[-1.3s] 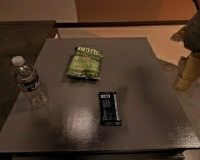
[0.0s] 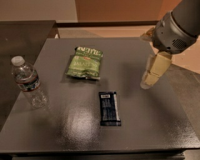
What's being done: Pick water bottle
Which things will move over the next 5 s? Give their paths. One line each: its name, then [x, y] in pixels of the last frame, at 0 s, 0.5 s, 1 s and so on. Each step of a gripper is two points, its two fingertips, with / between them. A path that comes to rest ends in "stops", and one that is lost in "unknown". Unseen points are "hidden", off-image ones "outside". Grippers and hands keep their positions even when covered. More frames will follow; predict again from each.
clear plastic water bottle: [30, 84] [30, 84] [30, 84] [30, 84] [30, 84] [30, 84] [30, 84] [30, 84] [30, 83] [32, 79] [38, 68]
robot gripper: [144, 87]/[141, 38] [121, 86]/[118, 40] [97, 85]/[94, 42] [76, 90]/[75, 45] [59, 96]/[60, 50] [46, 100]/[48, 55] [36, 104]/[39, 59] [29, 102]/[32, 62] [21, 94]/[25, 69] [22, 85]/[28, 65] [29, 72]/[35, 54]

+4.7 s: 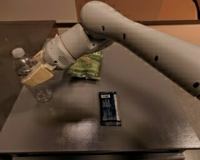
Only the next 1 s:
clear plastic water bottle: [32, 77] [41, 63] [50, 49]
robot gripper: [23, 82]/[29, 63] [33, 68]/[39, 49] [42, 54]/[48, 35]

